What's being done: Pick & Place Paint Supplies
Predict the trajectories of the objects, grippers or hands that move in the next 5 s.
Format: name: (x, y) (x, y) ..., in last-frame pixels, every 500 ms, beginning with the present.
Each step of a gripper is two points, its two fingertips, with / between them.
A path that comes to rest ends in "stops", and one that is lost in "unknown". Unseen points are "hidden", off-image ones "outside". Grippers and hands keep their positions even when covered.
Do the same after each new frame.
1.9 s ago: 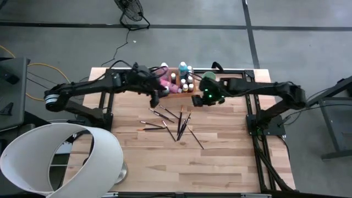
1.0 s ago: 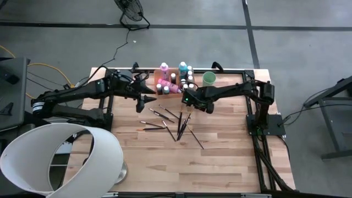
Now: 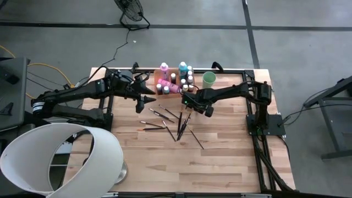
thin black paintbrush: (185, 125) (185, 125) (185, 125) (185, 125) (185, 125) (185, 125) (185, 125) (186, 124) (187, 122) (193, 109) (199, 95)
robot's right gripper: (191, 108)/(195, 111) (190, 109)/(194, 111) (191, 111)/(195, 113) (192, 111)/(195, 113) (192, 111)/(195, 113) (192, 111)/(195, 113) (192, 111)/(195, 112) (193, 112)/(193, 112) (194, 108)/(194, 108) (196, 100)/(196, 100) (214, 71)/(214, 71)

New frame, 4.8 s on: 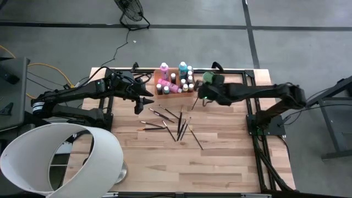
thin black paintbrush: (197, 99) (202, 89) (206, 79) (209, 76) hidden hidden (211, 76) stops
robot's right gripper: (205, 84)/(205, 84) (221, 61)/(221, 61) (216, 58)/(216, 58) (211, 64)/(211, 64) (208, 66)/(211, 66) (198, 78)/(202, 78) (193, 99)/(197, 99) (191, 112)/(195, 114) (188, 117)/(192, 119) stops

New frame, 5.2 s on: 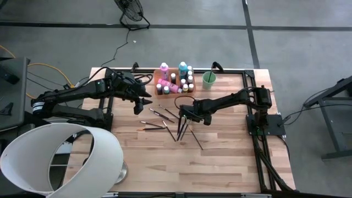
thin dark paintbrush: (186, 129) (186, 129) (190, 118) (200, 101) (210, 80) (208, 76) hidden hidden hidden (206, 77) (206, 77)
robot's left gripper: (151, 97)/(152, 102) (151, 96)/(152, 102) (151, 97)/(152, 102) (151, 97)/(152, 102) (151, 97)/(152, 102) (151, 97)/(152, 102) (149, 95)/(150, 100) (146, 97)/(146, 102) (139, 102)/(139, 107) stops
robot's right gripper: (190, 117)/(191, 118) (191, 118)/(191, 118) (191, 113)/(191, 113) (207, 81)/(208, 81) (220, 59)/(220, 59) (216, 63)/(216, 63) (215, 63)/(216, 63) (203, 72)/(208, 71) (192, 101)/(196, 99) (192, 118)/(196, 115) (190, 128)/(193, 125)

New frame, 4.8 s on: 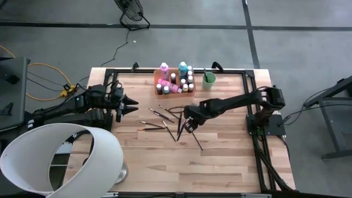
thin orange-tipped paintbrush: (196, 138) (196, 138) (196, 138) (196, 138) (196, 138) (197, 136) (199, 128) (202, 92) (207, 74) (208, 74) hidden
robot's right gripper: (191, 125)/(195, 123) (187, 125)/(190, 122) (188, 125)/(191, 122) (188, 127)/(191, 124) (189, 127)/(191, 126) (190, 127)/(190, 127) (192, 115)/(192, 115) (204, 72)/(204, 72) (209, 54)/(209, 54) (207, 63)/(207, 63) (207, 67)/(207, 67)

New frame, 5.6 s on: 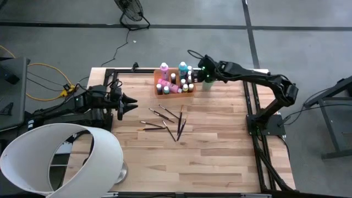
robot's right gripper: (197, 78)/(202, 77) (190, 89)/(195, 90) (187, 105)/(191, 106) (186, 114)/(190, 116) (178, 109)/(181, 111) (169, 102)/(173, 103) (186, 109)/(190, 109) (186, 114)/(190, 114) (187, 115)/(191, 115) (187, 115)/(190, 115) (188, 118)/(189, 119)

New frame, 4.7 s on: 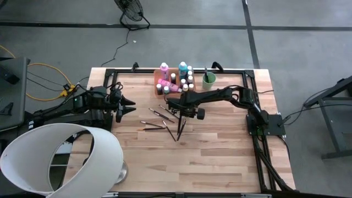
slim black paintbrush: (182, 130) (183, 130) (183, 129) (192, 112) (204, 91) (210, 77) (210, 73) (210, 74) (210, 76) hidden (209, 77)
robot's right gripper: (187, 117)/(189, 117) (188, 119)/(189, 119) (189, 119)/(189, 119) (195, 106)/(195, 106) (208, 73)/(209, 73) (213, 62)/(213, 62) (214, 62)/(214, 62) (214, 66)/(214, 66) (213, 69)/(214, 69) (208, 74)/(213, 74) (222, 78)/(227, 78)

